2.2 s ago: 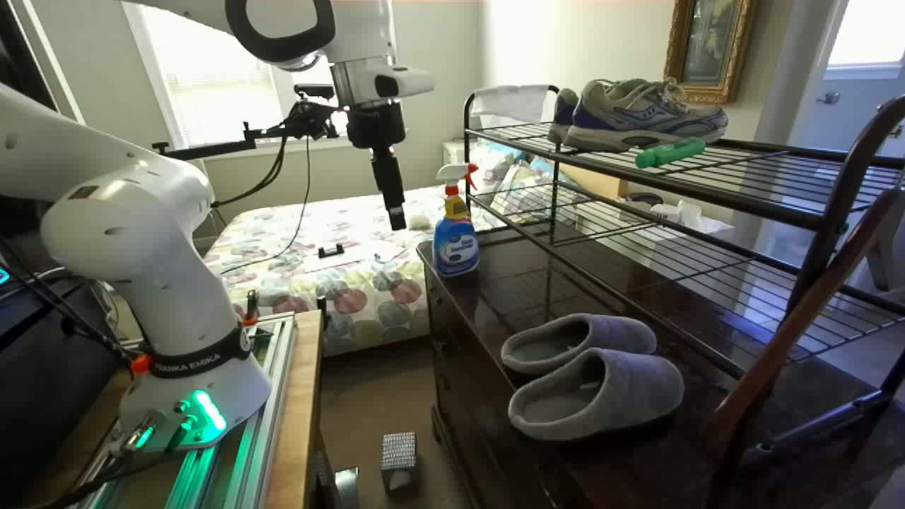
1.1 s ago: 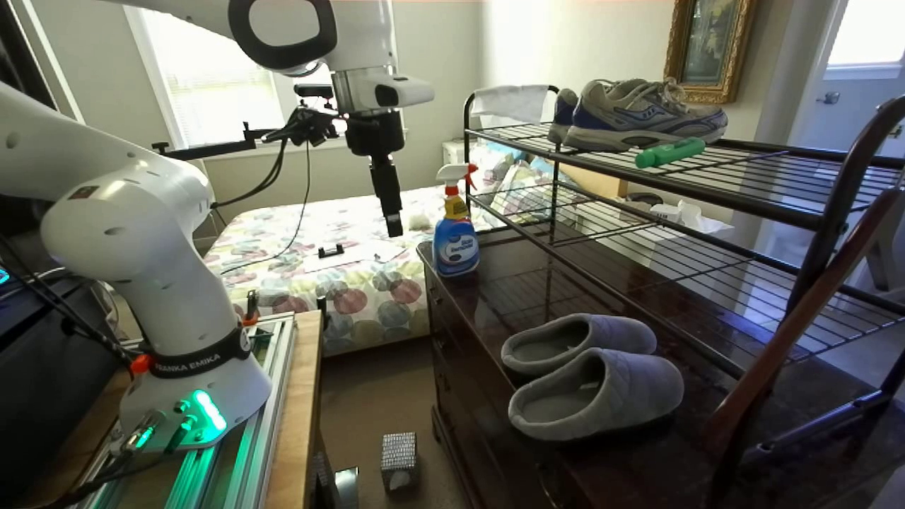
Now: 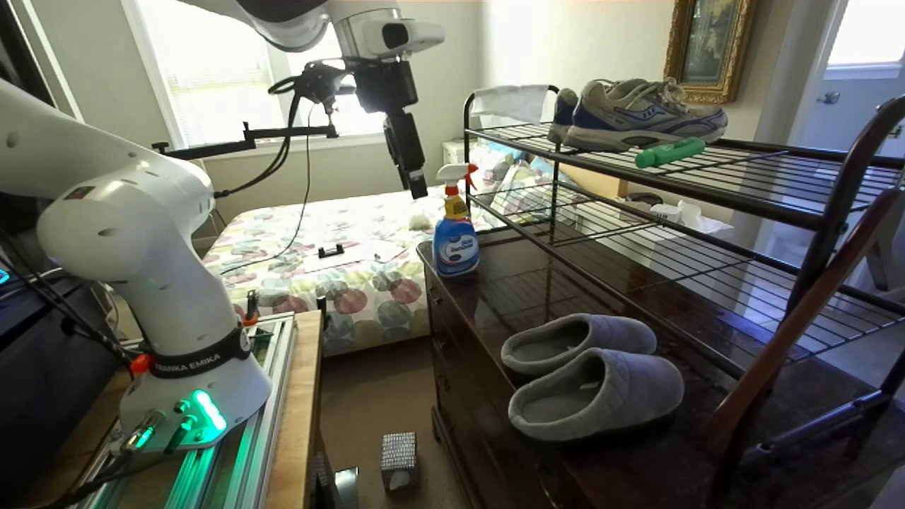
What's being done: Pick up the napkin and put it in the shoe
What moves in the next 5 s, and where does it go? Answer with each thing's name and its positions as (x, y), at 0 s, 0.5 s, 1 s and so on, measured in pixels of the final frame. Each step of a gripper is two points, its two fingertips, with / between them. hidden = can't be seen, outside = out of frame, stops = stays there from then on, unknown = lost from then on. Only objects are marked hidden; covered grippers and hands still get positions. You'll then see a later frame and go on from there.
gripper: (421, 198)/(412, 190) (482, 108)/(457, 124) (517, 25)/(479, 59) (518, 5)/(477, 43) outside/(531, 0) outside outside/(497, 3) (548, 32)/(510, 39) (542, 38)/(505, 38) (522, 71)/(491, 58) (509, 82)/(483, 59)

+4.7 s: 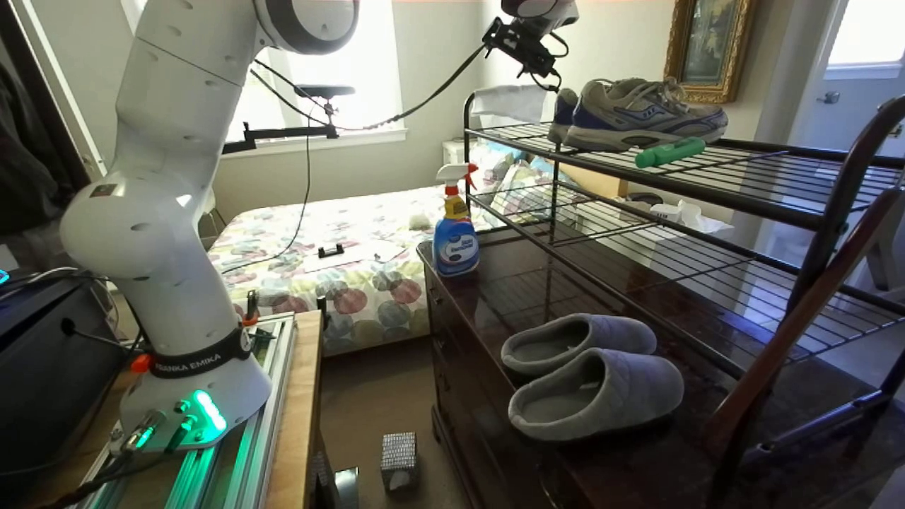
white paper napkin: (509, 103) (509, 103) (509, 103) (509, 103) (509, 103) (509, 103) (509, 101) (523, 95) (520, 82) (512, 69) (500, 71)
gripper: (517, 77)/(488, 59) (505, 82)/(480, 57) (516, 85)/(493, 59) (515, 92)/(494, 65) (514, 99)/(495, 72) (509, 97)/(499, 83) (507, 90)/(507, 90) (520, 87)/(520, 87) (538, 76)/(538, 76) (503, 59)/(503, 59) (492, 54)/(492, 54)

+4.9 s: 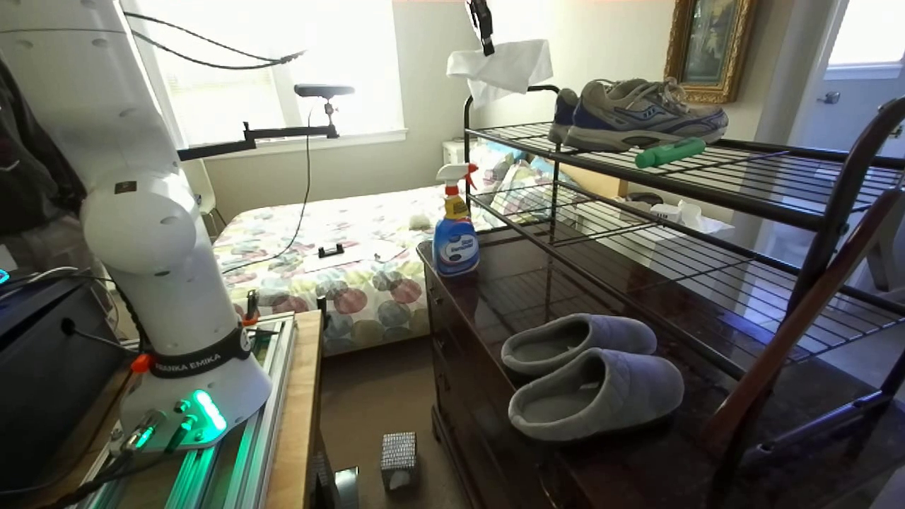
white paper napkin: (499, 69) (504, 80) (519, 73) (528, 68) (550, 83) (574, 89) (599, 61) (619, 44) (634, 50) (650, 63) (629, 77)
gripper: (491, 54)/(491, 53) (495, 65)/(495, 65) (513, 51)/(513, 50) (518, 45)/(518, 45) (543, 57)/(543, 57) (577, 84)/(577, 84) (594, 26)/(593, 26) (618, 26)/(617, 26) (631, 33)/(631, 33) (660, 42)/(660, 42) (636, 67)/(635, 67)

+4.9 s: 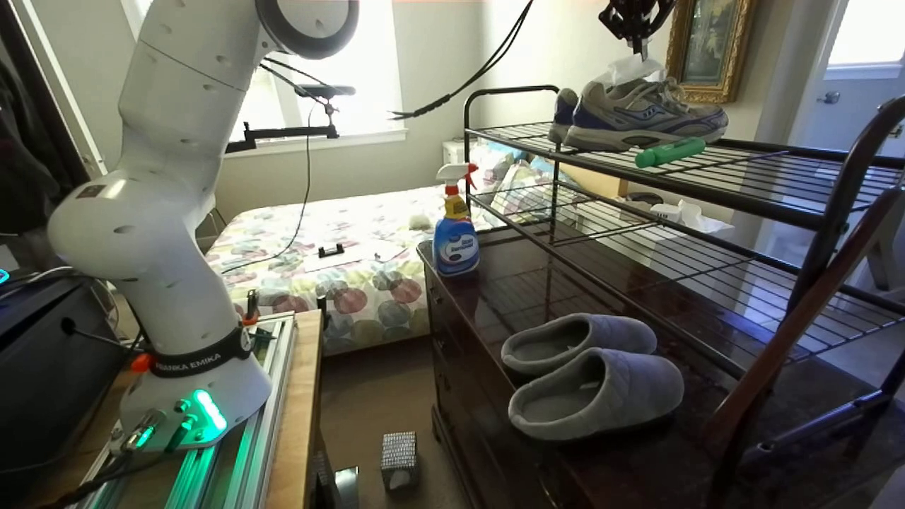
white paper napkin: (632, 76) (619, 78) (610, 79) (608, 79) (605, 79) (606, 81) (611, 83) (610, 85) (609, 86) (614, 78) (620, 83)
gripper: (643, 61)/(643, 61) (616, 77)/(616, 77) (598, 81)/(598, 81) (598, 96)/(598, 96) (603, 83)/(603, 83) (607, 71)/(606, 71) (623, 85)/(622, 85) (618, 99)/(618, 99) (621, 95)/(620, 95) (637, 68)/(637, 68) (637, 98)/(636, 98)

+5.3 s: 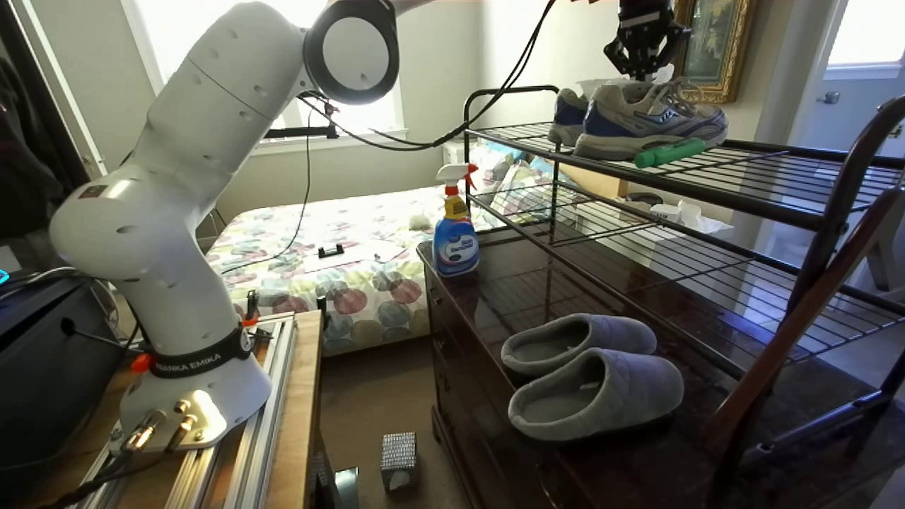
white paper napkin: (629, 83) (661, 80) (689, 78) (689, 81) (690, 78) (675, 82) (649, 92) (645, 92) (655, 89) (665, 85) (687, 78)
gripper: (645, 100)/(644, 100) (666, 77)/(666, 77) (678, 83)/(678, 83) (666, 93)/(666, 93) (695, 62)/(695, 62) (662, 73)/(662, 73) (621, 103)/(621, 102) (634, 97)/(633, 97) (653, 89)/(653, 89) (669, 80)/(668, 80) (670, 86)/(669, 86)

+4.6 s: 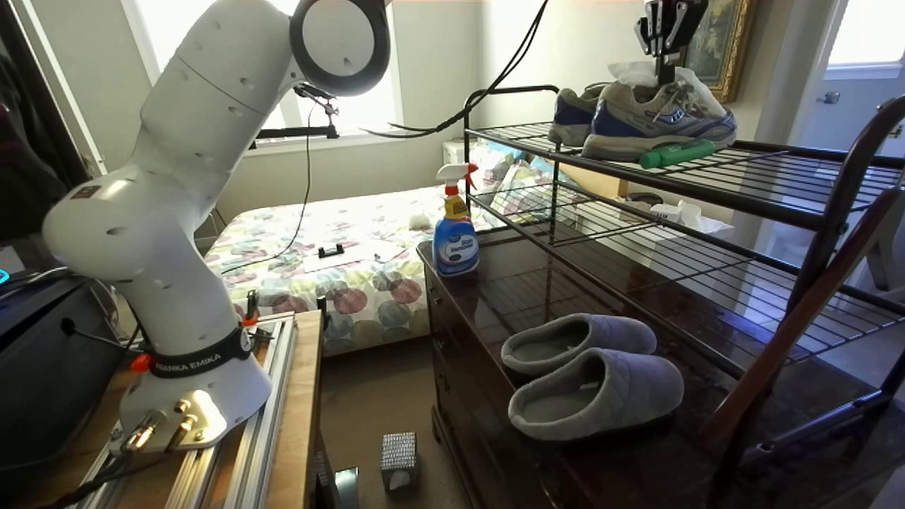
white paper napkin: (667, 85) (692, 77) (711, 65) (688, 40) (628, 46) (583, 57) (561, 70) (527, 85) (511, 98) (523, 112) (521, 117)
gripper: (667, 84)/(667, 84) (673, 83)/(672, 84) (704, 48)/(704, 48) (678, 30)/(677, 30) (617, 34)/(617, 34) (598, 35)/(597, 35) (560, 54)/(560, 54) (527, 71)/(526, 71) (517, 85)/(517, 84) (529, 101)/(528, 101) (537, 108)/(525, 99)

